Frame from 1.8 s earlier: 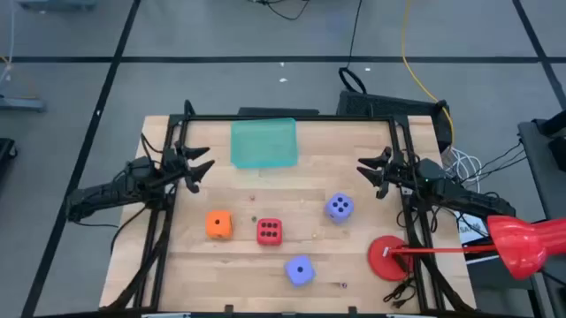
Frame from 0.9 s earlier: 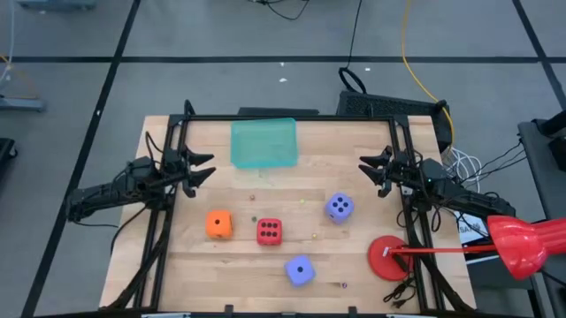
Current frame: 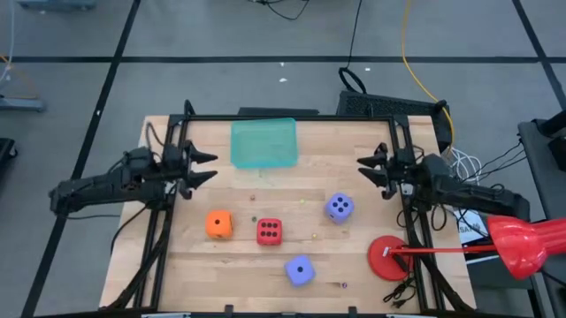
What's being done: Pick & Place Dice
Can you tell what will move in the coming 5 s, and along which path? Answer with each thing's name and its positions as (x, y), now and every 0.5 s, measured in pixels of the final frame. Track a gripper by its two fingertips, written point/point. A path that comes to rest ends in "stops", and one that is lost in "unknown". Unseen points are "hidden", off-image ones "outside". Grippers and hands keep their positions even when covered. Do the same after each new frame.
robot's left gripper: (220, 158)/(220, 172) (240, 172)/(238, 187) (235, 195)/(232, 212) (242, 205)/(237, 221) (246, 209)/(239, 225) (254, 214)/(247, 228) (258, 218)/(250, 230) (262, 219)/(254, 231) (259, 214)/(252, 226) (264, 221)/(257, 233) (272, 223)/(264, 235)
robot's right gripper: (356, 168)/(355, 160) (334, 188)/(331, 179) (324, 213)/(319, 205) (327, 220)/(320, 211) (289, 231)/(288, 222) (279, 245)/(282, 237) (280, 251)/(282, 243) (281, 248)/(284, 241) (273, 250)/(276, 243) (275, 246)/(279, 239) (275, 243)/(279, 235)

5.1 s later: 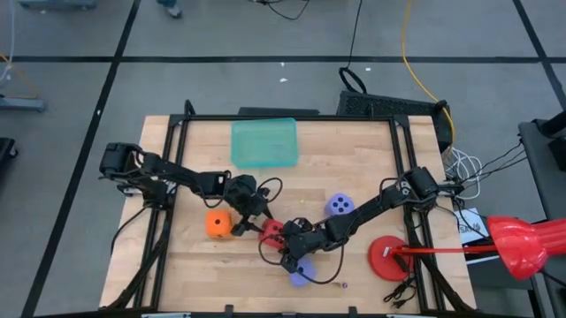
red foam die: (272, 234) (273, 231) (273, 223) (276, 206) (280, 183) (279, 163) (273, 154) (267, 146) stops
robot's left gripper: (272, 223)/(265, 236) (269, 223)/(262, 236) (270, 215)/(262, 229) (271, 201)/(265, 214) (276, 179)/(271, 193) (273, 150)/(270, 165) (267, 126)/(266, 139) (267, 122)/(267, 135) (266, 127)/(265, 139) (262, 148)/(257, 161) (254, 172)/(250, 187)
robot's right gripper: (275, 242)/(279, 235) (278, 236)/(282, 228) (278, 224)/(282, 216) (277, 205)/(281, 197) (277, 186)/(281, 178) (278, 163)/(283, 156) (278, 146)/(282, 139) (273, 148)/(277, 141) (274, 148)/(279, 141) (292, 166)/(295, 157) (310, 193)/(311, 183)

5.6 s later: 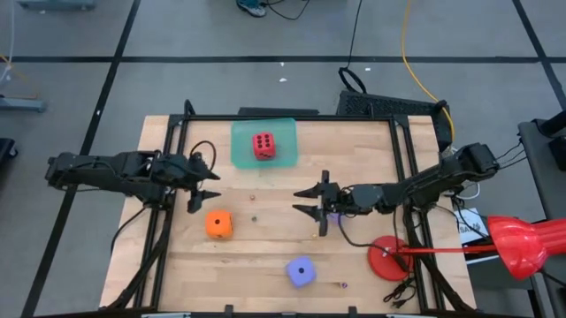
orange foam die: (218, 224) (218, 224) (219, 224) (226, 222) (248, 213) (248, 213) (252, 213) (258, 214) (267, 218) stops
robot's left gripper: (220, 181)/(220, 195) (192, 205)/(194, 217) (187, 214)/(191, 226) (209, 216)/(214, 229) (234, 212)/(237, 225) (227, 196)/(230, 209) (238, 203)/(238, 217) (246, 207)/(245, 220) (257, 212)/(255, 226) stops
robot's right gripper: (292, 205)/(293, 195) (280, 214)/(281, 204) (280, 218)/(279, 208) (280, 222)/(280, 212) (282, 223)/(282, 213) (284, 225)/(284, 216) (284, 230)/(284, 220) (287, 230)/(287, 221) (285, 226)/(286, 218) (288, 223)/(289, 215) (284, 221)/(286, 213)

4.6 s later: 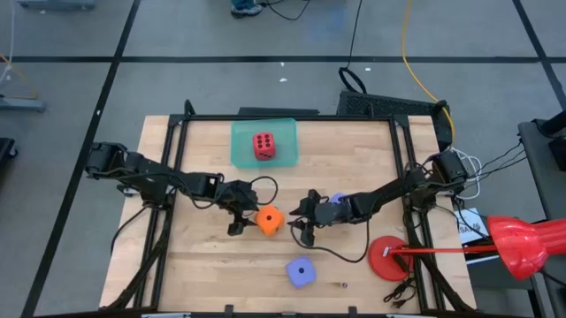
orange foam die: (270, 220) (270, 220) (270, 221) (270, 221) (270, 216) (270, 198) (270, 174) (270, 147) (272, 141) (275, 141) (279, 142)
robot's left gripper: (259, 212)/(256, 225) (257, 212)/(255, 225) (262, 217)/(259, 229) (265, 214)/(263, 227) (267, 209)/(265, 222) (267, 190)/(265, 204) (265, 167)/(265, 180) (264, 138)/(265, 151) (267, 136)/(270, 148) (269, 135)/(272, 146) (272, 136)/(275, 147)
robot's right gripper: (287, 222)/(289, 214) (284, 221)/(286, 213) (282, 224)/(284, 216) (279, 222)/(281, 214) (281, 218)/(283, 210) (281, 202)/(283, 194) (277, 181)/(280, 173) (278, 155)/(282, 148) (278, 150)/(282, 143) (283, 154)/(288, 147) (286, 159)/(290, 153)

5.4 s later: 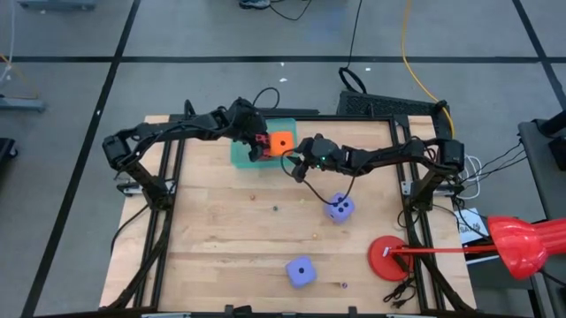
robot's left gripper: (269, 136)/(272, 147) (268, 136)/(271, 147) (268, 136)/(271, 147) (264, 138)/(267, 149) (255, 136)/(259, 147) (250, 144)/(253, 156) (248, 149)/(251, 161) (256, 181)/(255, 194) (259, 214)/(256, 229) (266, 242)/(263, 258) (273, 258)/(267, 273)
robot's right gripper: (286, 158)/(290, 151) (286, 159)/(291, 152) (288, 157)/(292, 151) (292, 157)/(296, 150) (293, 157)/(297, 150) (295, 158)/(299, 152) (299, 154)/(303, 147) (296, 185)/(297, 176) (301, 219)/(301, 210) (319, 263)/(316, 253) (329, 276)/(328, 266)

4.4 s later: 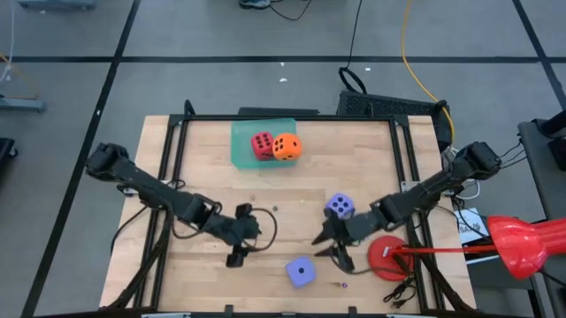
purple foam die: (301, 271) (301, 271) (301, 271) (299, 271) (297, 271) (295, 270) (295, 270) (295, 270) (297, 269) (299, 267) (299, 253)
robot's left gripper: (263, 237)/(260, 253) (271, 255)/(266, 270) (276, 261)/(270, 275) (279, 257)/(274, 272) (281, 247)/(277, 261) (279, 252)/(275, 265) (279, 268)/(274, 280) (282, 261)/(279, 275) (288, 260)/(285, 274) (292, 255)/(288, 269) (293, 240)/(288, 254)
robot's right gripper: (315, 257)/(313, 247) (328, 273)/(327, 263) (329, 285)/(329, 276) (324, 298)/(325, 290) (314, 284)/(316, 277) (309, 279)/(311, 272) (310, 278)/(311, 271) (307, 276)/(309, 268) (306, 274)/(308, 267) (306, 273)/(307, 265) (306, 258)/(307, 250)

